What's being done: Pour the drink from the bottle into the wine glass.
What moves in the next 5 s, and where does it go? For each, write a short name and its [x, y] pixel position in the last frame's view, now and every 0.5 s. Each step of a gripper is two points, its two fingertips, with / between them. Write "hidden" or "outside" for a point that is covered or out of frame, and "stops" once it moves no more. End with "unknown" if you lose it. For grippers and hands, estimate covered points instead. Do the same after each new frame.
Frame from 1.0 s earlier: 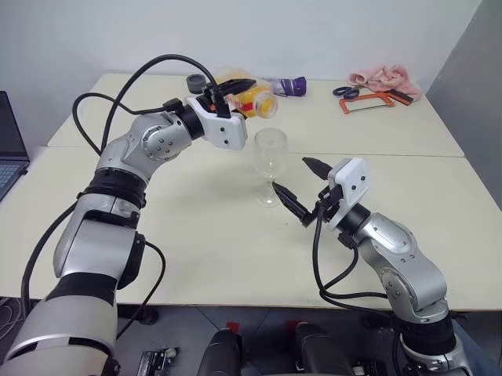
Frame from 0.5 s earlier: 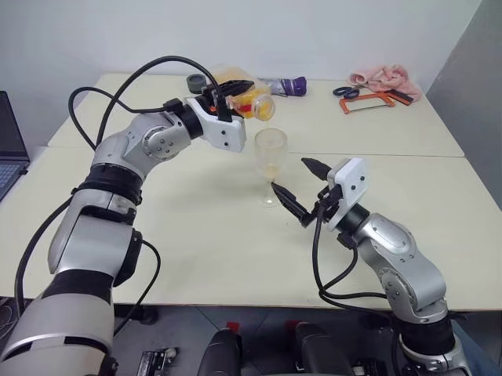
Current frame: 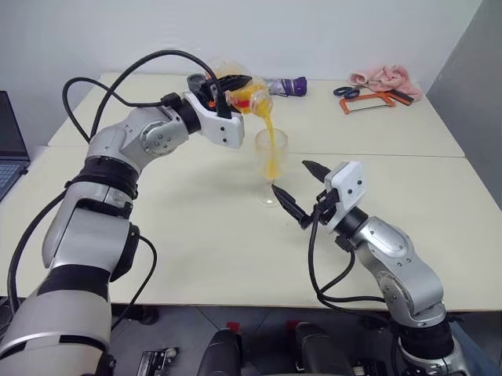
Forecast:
clear plastic bottle of orange drink: [238, 88] [237, 88] [235, 85] [237, 83] [239, 82] [239, 81] [238, 78] [238, 85] [238, 91] [211, 115] [169, 151]
left gripper: [253, 78]/[242, 107] [251, 79]/[240, 107] [249, 77]/[238, 105] [252, 75]/[240, 104] [254, 73]/[241, 103] [256, 73]/[242, 102] [254, 69]/[242, 99] [252, 72]/[244, 103] [250, 75]/[246, 107] [205, 99]/[221, 118] [150, 139]/[177, 142]
right gripper: [271, 184]/[302, 161] [269, 188]/[301, 166] [270, 183]/[304, 161] [270, 185]/[303, 164] [269, 187]/[302, 166] [268, 188]/[301, 167] [267, 189]/[300, 168] [267, 189]/[299, 167] [266, 189]/[299, 167] [256, 196]/[285, 168] [243, 207]/[265, 174]

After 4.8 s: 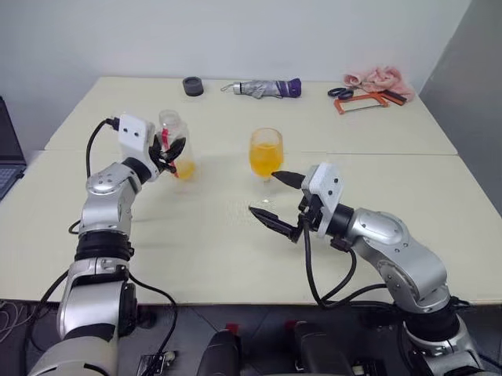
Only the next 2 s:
clear plastic bottle of orange drink: [177, 146] [158, 157] [156, 157] stops
left gripper: [157, 135]/[185, 138] [139, 146]/[166, 147] [137, 167]/[167, 167] [136, 188]/[168, 187] [135, 204]/[169, 203]
right gripper: [249, 207]/[271, 174] [234, 208]/[256, 173] [260, 206]/[285, 181] [287, 205]/[315, 188] [308, 204]/[339, 194]

